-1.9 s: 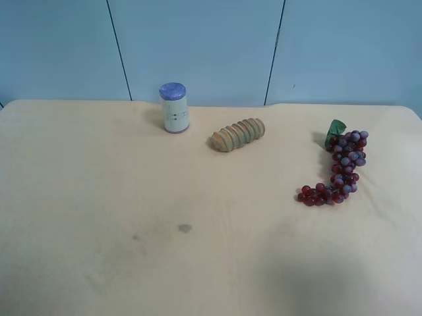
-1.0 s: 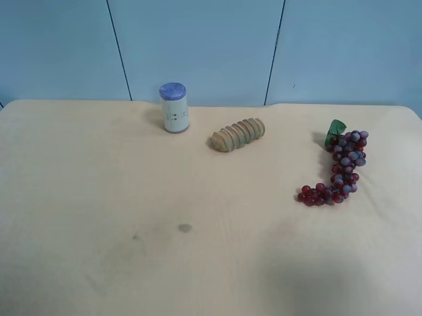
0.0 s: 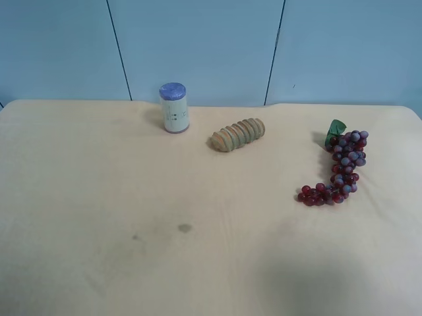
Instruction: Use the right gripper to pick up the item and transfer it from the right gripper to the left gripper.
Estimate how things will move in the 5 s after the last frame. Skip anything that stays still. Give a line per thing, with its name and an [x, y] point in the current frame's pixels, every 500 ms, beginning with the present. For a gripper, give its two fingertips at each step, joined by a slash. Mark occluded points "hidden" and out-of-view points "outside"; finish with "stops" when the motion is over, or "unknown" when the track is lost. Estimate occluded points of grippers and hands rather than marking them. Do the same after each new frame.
right gripper: outside outside outside [368, 117]/[421, 126] [355, 128]/[411, 141] [345, 136]/[394, 151] [335, 145]/[382, 158] [330, 150]/[374, 160] [338, 147]/[362, 155] [339, 145]/[352, 151] [332, 144]/[343, 150]

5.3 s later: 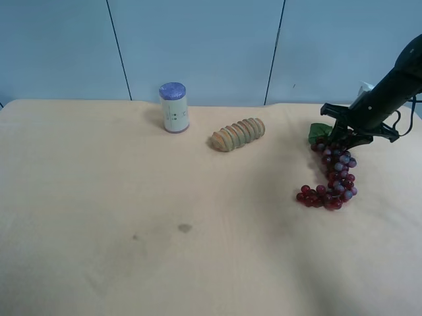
bunch of purple grapes: [333, 170] [320, 160] [308, 150] [297, 139] [294, 125] [280, 113] [251, 106] [236, 99] [229, 97] [220, 99] [220, 96]
left gripper: outside outside outside outside outside outside outside outside [51, 150]/[50, 145] [97, 130]/[96, 126] [119, 138]/[118, 134]
right gripper: [328, 144]/[338, 149] [316, 131]/[325, 138] [305, 119]/[313, 127] [295, 107]/[302, 115] [292, 93]/[299, 101] [279, 80]/[286, 88] [252, 72]/[259, 80] [237, 64]/[244, 73] [231, 62]/[238, 72] [223, 63]/[230, 73] [222, 61]/[229, 71]

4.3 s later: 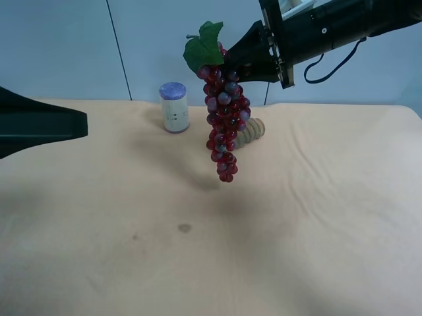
bunch of purple grapes: [220, 100] [220, 97] [220, 95] [215, 96] [210, 96] stops
left gripper: [87, 126]/[86, 122] [109, 134]/[108, 130] [132, 142]/[130, 139] [155, 140]/[153, 137] [194, 150]/[193, 147] [208, 144]/[203, 138] [215, 140]/[210, 130] [224, 140]/[219, 127] [243, 159]/[231, 141] [239, 137]/[230, 122] [242, 138]/[231, 124]
right gripper: [223, 64]/[230, 74] [222, 62]/[230, 72] [222, 59]/[229, 70] [216, 60]/[223, 71] [211, 62]/[218, 73] stops

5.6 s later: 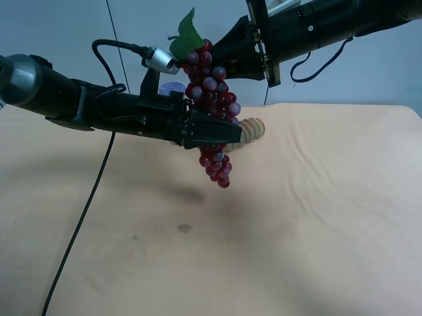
bunch of purple grapes: [210, 102] [212, 104] [214, 106] [216, 109] [219, 120] [221, 130] stops
right gripper: [209, 60]/[217, 72] [209, 64]/[225, 80] [209, 68]/[233, 89] [208, 72]/[240, 97] [253, 76]/[294, 83] [299, 85]/[348, 74] [339, 132]/[394, 113] [388, 157]/[421, 145] outside outside outside

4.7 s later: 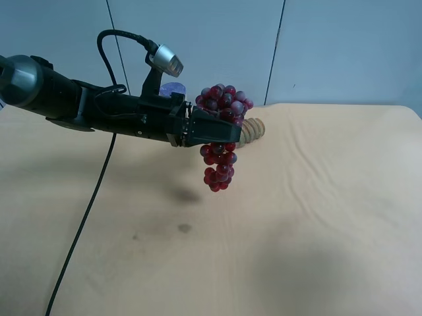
bunch of purple grapes: [221, 131] [221, 132] [221, 133] [221, 133] [219, 138] [211, 151] [186, 140] [151, 142] [103, 143] [80, 147] [85, 158]
left gripper: [240, 134]/[235, 128] [240, 134]/[235, 128] [240, 134]/[235, 128] [241, 134]/[235, 128] [239, 139]/[234, 133] [232, 153]/[228, 145] [206, 149]/[202, 140] [170, 152]/[161, 145] [121, 149]/[107, 146] [98, 150]/[82, 149] [101, 157]/[85, 154]

